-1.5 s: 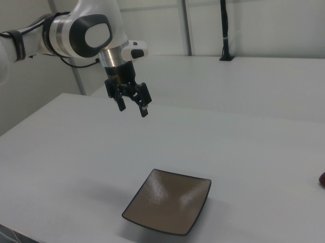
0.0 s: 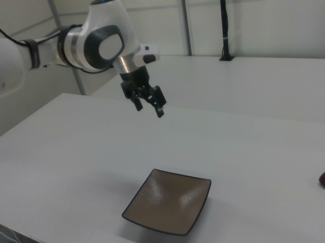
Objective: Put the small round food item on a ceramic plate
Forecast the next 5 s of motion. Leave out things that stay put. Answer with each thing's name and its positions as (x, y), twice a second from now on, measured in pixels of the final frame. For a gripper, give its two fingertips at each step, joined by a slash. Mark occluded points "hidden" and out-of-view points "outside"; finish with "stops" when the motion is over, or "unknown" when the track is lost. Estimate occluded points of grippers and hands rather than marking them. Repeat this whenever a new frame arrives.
small reddish-brown round fruit: (324, 180) (324, 180) (324, 180) (324, 180) (324, 180) (324, 180) (324, 180) hidden hidden (324, 180) (321, 171)
gripper: (160, 116)/(141, 110) (205, 128)/(187, 120) (238, 137)/(220, 126) (256, 142)/(237, 130) (275, 145)/(256, 132) (312, 162)/(291, 146) (324, 174)/(303, 157) outside/(313, 164) outside/(316, 170) outside/(322, 177) outside/(324, 178)

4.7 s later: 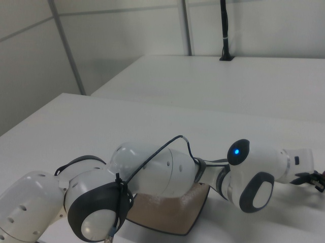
small reddish-brown round fruit: (324, 180) (318, 164) (307, 149) (248, 157) (211, 177) (185, 202) (178, 208) stops
gripper: outside/(324, 179) outside/(321, 168) (306, 154)/(302, 151) (251, 157)/(248, 155) (196, 176)/(192, 175) (192, 188)/(176, 183) (190, 181)/(166, 175) (156, 135)/(134, 130) (130, 120)/(111, 115) (135, 121)/(115, 116) (137, 120)/(117, 115)

